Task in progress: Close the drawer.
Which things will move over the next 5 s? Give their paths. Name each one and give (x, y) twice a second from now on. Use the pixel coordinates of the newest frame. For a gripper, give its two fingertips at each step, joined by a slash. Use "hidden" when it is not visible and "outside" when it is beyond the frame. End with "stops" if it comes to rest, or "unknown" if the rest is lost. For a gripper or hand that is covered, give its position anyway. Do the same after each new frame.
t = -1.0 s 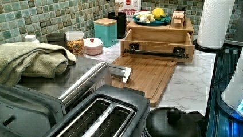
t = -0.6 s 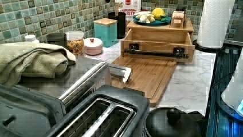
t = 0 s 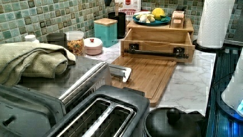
wooden drawer with black handle: (157, 45) (157, 45) (157, 45) (157, 45) (157, 45) (157, 45) (157, 45) (157, 45) (157, 43) (158, 39) (159, 36)
robot gripper: (107, 6)/(109, 5) (114, 23)/(115, 21) (121, 39)/(122, 37) (128, 45)/(129, 43) (135, 52)/(136, 50) (139, 57)/(140, 55) (144, 59)/(144, 58) (146, 59)/(147, 57) (146, 57)/(147, 56) (147, 52)/(148, 51) (149, 47)/(149, 46)

